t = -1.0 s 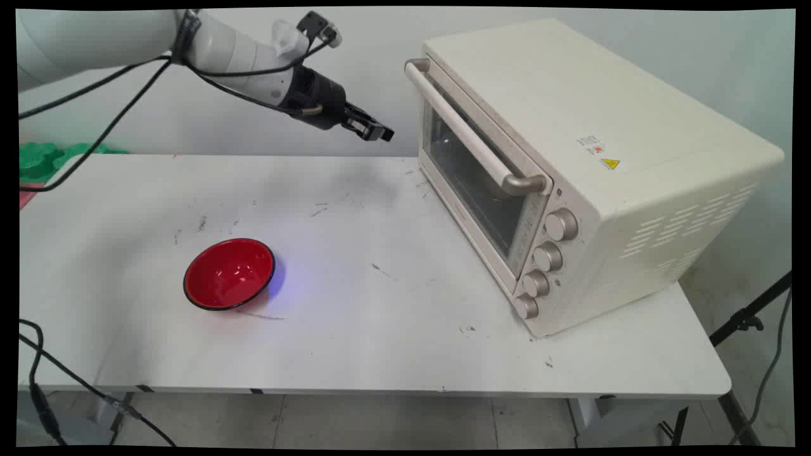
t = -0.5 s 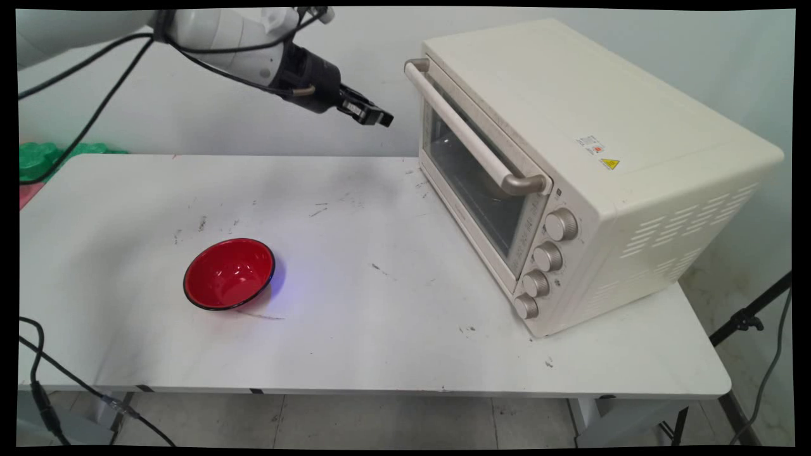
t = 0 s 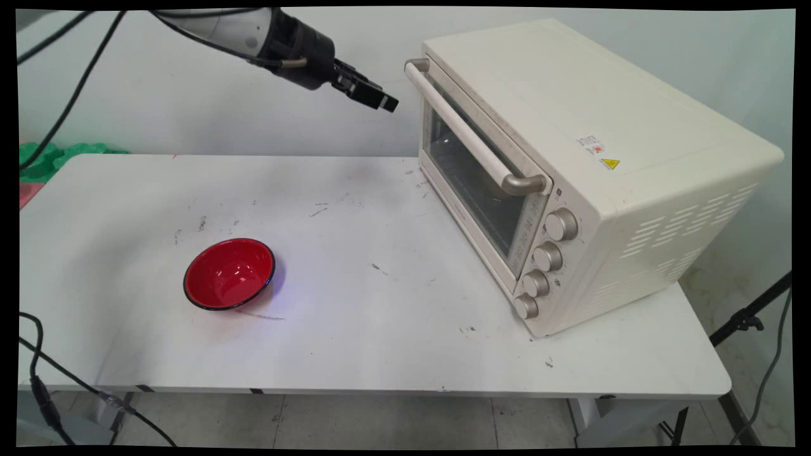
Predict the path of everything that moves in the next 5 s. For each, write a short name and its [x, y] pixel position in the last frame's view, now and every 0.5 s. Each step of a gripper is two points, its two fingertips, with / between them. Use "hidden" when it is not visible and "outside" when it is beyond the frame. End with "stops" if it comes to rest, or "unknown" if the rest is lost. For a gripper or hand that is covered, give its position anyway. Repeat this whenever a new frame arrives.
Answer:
glass oven door with handle: [476, 175] [476, 175] [476, 175] [476, 175] [476, 175] [476, 175] [471, 177] [460, 181] [444, 189] [429, 199] [419, 208]
black robot gripper: [392, 109]/[395, 103] [407, 89]/[410, 85] [432, 79]/[432, 75] [443, 83]/[442, 79] [449, 92]/[450, 87] [453, 102]/[456, 97] [447, 112]/[451, 107] [429, 125]/[434, 120] [403, 143]/[408, 136] [377, 160]/[382, 154] [359, 176]/[363, 169]

